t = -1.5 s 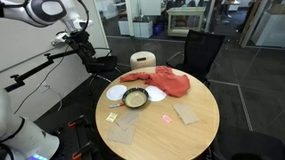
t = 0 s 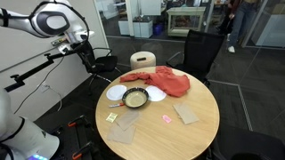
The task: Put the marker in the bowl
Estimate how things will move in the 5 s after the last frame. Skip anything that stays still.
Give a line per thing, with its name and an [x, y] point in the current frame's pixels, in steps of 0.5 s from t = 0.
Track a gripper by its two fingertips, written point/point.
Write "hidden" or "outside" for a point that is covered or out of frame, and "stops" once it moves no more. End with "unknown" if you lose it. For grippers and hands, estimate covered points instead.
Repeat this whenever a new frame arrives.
marker with red cap: [117, 105] [117, 105] [117, 105] [117, 105] [117, 105] [117, 105] [117, 105] [117, 105] [117, 105] [116, 104] [114, 99]
gripper: [96, 70]/[91, 67] [98, 81]/[96, 75] [101, 90]/[100, 83] [106, 96]/[105, 88] [111, 98]/[111, 90] [113, 101]/[113, 94] [115, 105]/[115, 98] [116, 107]/[116, 100] [117, 106]/[118, 102] [116, 105]/[117, 103] [110, 102]/[110, 100]

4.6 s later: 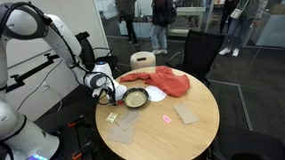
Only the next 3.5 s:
marker with red cap: [115, 104] [113, 98] [114, 93] [123, 91] [129, 88] [132, 94] [136, 97] [137, 98]
gripper: [115, 105]/[115, 103] [110, 101]/[110, 99] [114, 95]/[114, 94] [123, 91]/[123, 90] [128, 90]/[129, 88] [132, 95]/[132, 93] [132, 98]/[132, 95] [131, 99]/[132, 91]

